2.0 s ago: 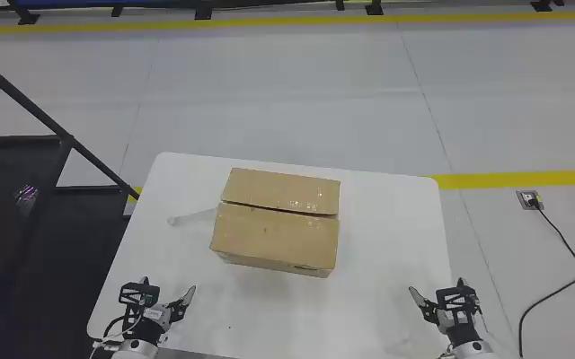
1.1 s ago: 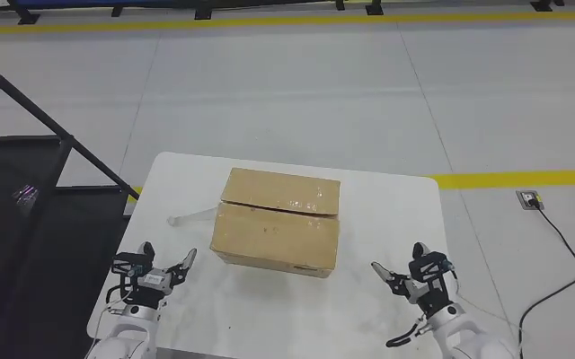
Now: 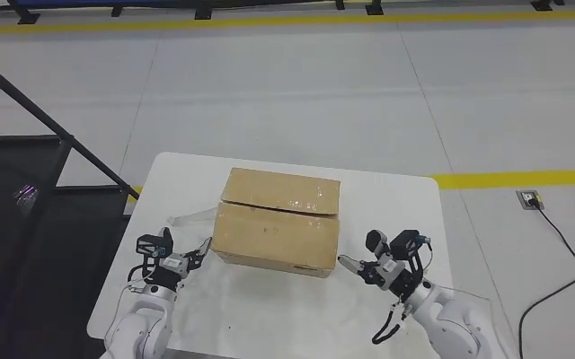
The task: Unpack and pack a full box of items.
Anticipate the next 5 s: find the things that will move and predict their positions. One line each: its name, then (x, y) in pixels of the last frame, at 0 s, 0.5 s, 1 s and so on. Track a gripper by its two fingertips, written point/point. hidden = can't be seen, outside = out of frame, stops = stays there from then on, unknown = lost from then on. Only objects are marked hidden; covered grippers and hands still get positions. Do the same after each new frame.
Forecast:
brown cardboard box: (276, 223) (276, 223) (276, 223) (271, 235) (272, 238) (272, 241) (272, 242) (272, 242) (274, 232) stops
robot's left gripper: (163, 229)/(214, 239) (168, 232)/(219, 246) (151, 233)/(204, 241) (137, 230)/(194, 243) (172, 252)/(216, 290) (174, 255)/(216, 292) (174, 254)/(217, 290) (177, 256)/(220, 291) (181, 258)/(223, 294) stops
robot's right gripper: (337, 261)/(370, 233) (321, 246)/(344, 222) (335, 250)/(335, 221) (329, 333)/(320, 273) (328, 355)/(321, 292) (316, 279)/(318, 250) (311, 250)/(314, 243) (308, 206)/(316, 218) (309, 166)/(321, 181) (305, 144)/(328, 159) (303, 143)/(327, 161)

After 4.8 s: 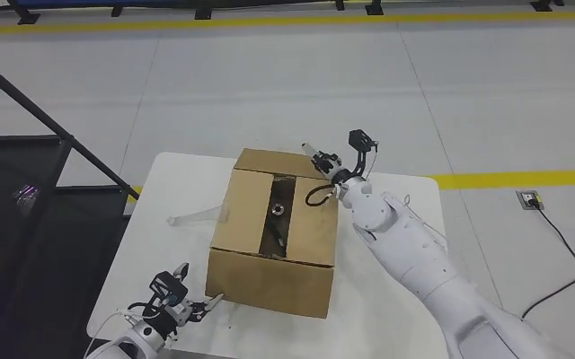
robot's left gripper: (183, 262)/(225, 297) (150, 253)/(201, 278) (144, 234)/(196, 248) (172, 221)/(219, 240) (177, 227)/(225, 247) (153, 239)/(205, 259) (168, 244)/(220, 274) (183, 232)/(233, 264) (162, 220)/(216, 244) (135, 225)/(191, 243) (143, 230)/(195, 246)
robot's right gripper: (302, 144)/(328, 161) (295, 146)/(309, 158) (270, 182)/(284, 182) (267, 193)/(283, 194) (257, 203)/(278, 207) (248, 200)/(269, 209) (242, 191)/(256, 203) (227, 192)/(239, 197) (219, 210)/(226, 204) (304, 174)/(303, 170) (338, 195)/(342, 192)

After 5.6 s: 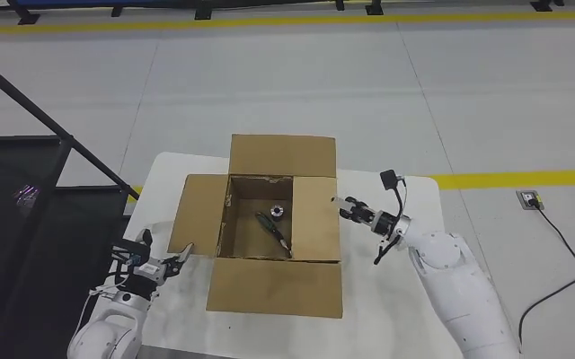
robot's left gripper: (143, 230)/(195, 246) (141, 231)/(193, 246) (127, 227)/(184, 243) (154, 223)/(211, 256) (178, 214)/(232, 251) (221, 220)/(261, 246) (268, 236)/(294, 241) (282, 237)/(304, 242) (298, 227)/(318, 239) (329, 223)/(354, 234) (339, 229)/(370, 236)
robot's right gripper: (332, 199)/(342, 204) (320, 216)/(328, 216) (339, 193)/(339, 194) (341, 223)/(333, 205) (340, 228)/(332, 209) (341, 217)/(340, 201) (361, 215)/(360, 203) (366, 215)/(364, 204) (394, 211)/(388, 199) (434, 229)/(421, 215) (446, 234)/(430, 222)

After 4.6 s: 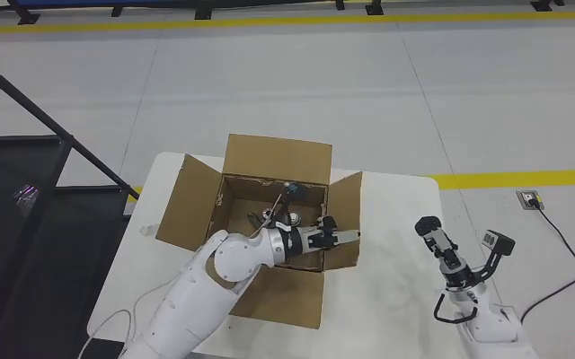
white spray can: (293, 223) (293, 223) (293, 223) hidden (293, 223) (293, 223) (293, 223) (328, 217) (371, 211) (415, 205) (411, 219)
robot's left gripper: (333, 225)/(359, 235) (341, 230)/(371, 237) (345, 225)/(373, 233) (278, 191)/(294, 201) (159, 204)/(153, 211) (149, 228)/(135, 238) stops
robot's right gripper: (437, 231)/(423, 218) (449, 234)/(432, 223) (454, 233)/(434, 221) (379, 226)/(393, 195) (274, 253)/(303, 205) (269, 241)/(301, 202) (280, 234)/(302, 208) (280, 211)/(289, 202) (341, 171)/(355, 163) (411, 203)/(424, 200) (406, 221)/(418, 219)

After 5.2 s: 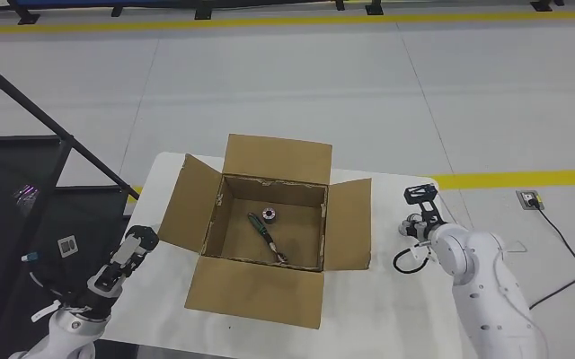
small metal cylinder: (269, 215) (269, 215) (269, 215) hidden (269, 215) (269, 215) (269, 215) (269, 215) (269, 215) (269, 215) (258, 210)
robot's left gripper: (148, 229)/(133, 239) (148, 229)/(133, 239) (136, 234)/(116, 240) (134, 237)/(114, 243) (134, 237)/(114, 243) (134, 237)/(114, 243) (134, 237)/(114, 243) (129, 235)/(125, 235) (137, 235)/(139, 235) (137, 236)/(138, 234) (133, 232)/(133, 230)
robot's right gripper: (404, 222)/(420, 219) (394, 217)/(443, 210) (312, 206)/(362, 168) (252, 239)/(286, 201) (250, 225)/(282, 204) (249, 223)/(284, 205) (245, 223)/(285, 202) (247, 224)/(288, 207) (260, 217)/(277, 212) (262, 218)/(274, 214) (254, 210)/(261, 206)

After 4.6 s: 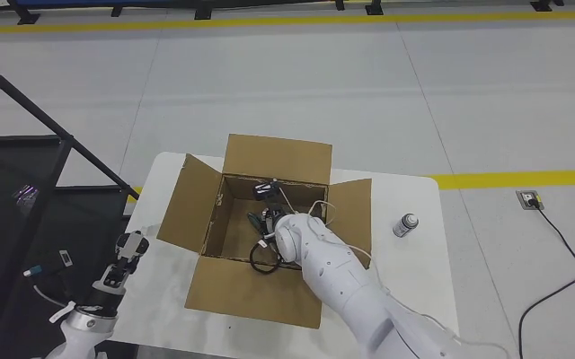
small metal cylinder: (269, 215) (255, 209) (293, 204) (331, 199) (379, 217) (399, 247) (397, 252) stops
robot's left gripper: (136, 235)/(137, 234) (134, 231)/(134, 229) (138, 229)/(138, 227) (140, 228)/(138, 226) (149, 222)/(146, 221) (144, 219)/(141, 217) (144, 218)/(143, 216) (143, 218)/(142, 214) (143, 218)/(142, 214) (141, 218)/(140, 214) (136, 223)/(134, 221)
robot's right gripper: (264, 217)/(272, 214) (251, 209)/(259, 205) (245, 204)/(253, 200) (291, 197)/(301, 193) (380, 214)/(393, 214) (392, 249)/(402, 251) (392, 250)/(400, 252) (395, 251)/(404, 253) (391, 252)/(404, 256) (389, 235)/(431, 249) (293, 200)/(351, 179)

